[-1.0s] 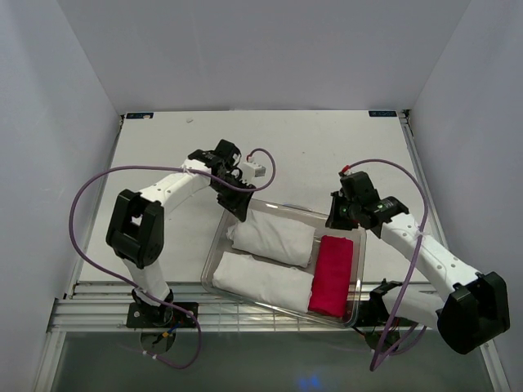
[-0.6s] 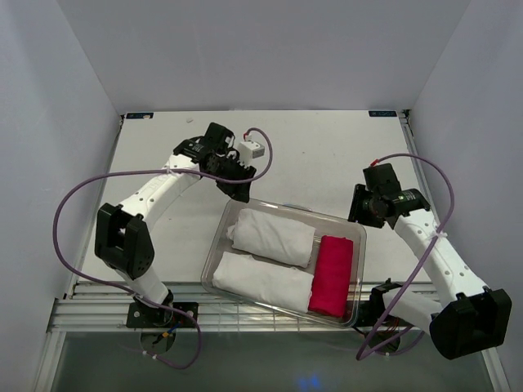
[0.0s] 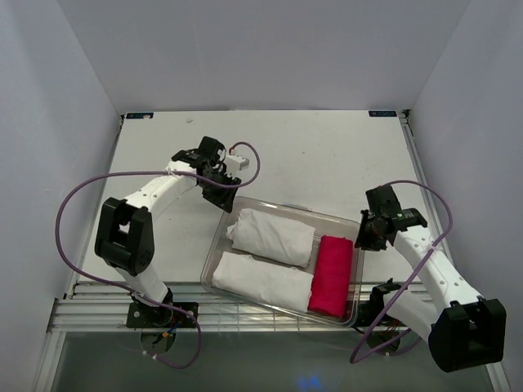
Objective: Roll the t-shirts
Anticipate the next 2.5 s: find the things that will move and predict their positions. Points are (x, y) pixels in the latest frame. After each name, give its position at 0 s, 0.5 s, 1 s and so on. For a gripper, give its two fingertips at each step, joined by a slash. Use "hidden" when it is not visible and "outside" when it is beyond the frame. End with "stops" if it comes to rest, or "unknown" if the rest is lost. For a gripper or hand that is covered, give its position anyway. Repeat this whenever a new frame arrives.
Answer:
clear plastic bin: (287, 260) (279, 245) (273, 235) stops
rolled white t-shirt: (273, 237) (262, 226) (254, 219) stops
rolled white t-shirt: (263, 281) (259, 270) (256, 261) stops
rolled red t-shirt: (331, 276) (324, 256) (318, 241) stops
robot's left gripper: (222, 206)/(230, 211) (213, 204)/(217, 206) (203, 200)/(210, 203) (190, 163)/(207, 169) (123, 180)/(142, 177) unknown
robot's right gripper: (357, 246)/(361, 247) (343, 220)/(347, 221) (330, 206)/(338, 207) (336, 149)/(358, 153) (385, 154)/(408, 164) unknown

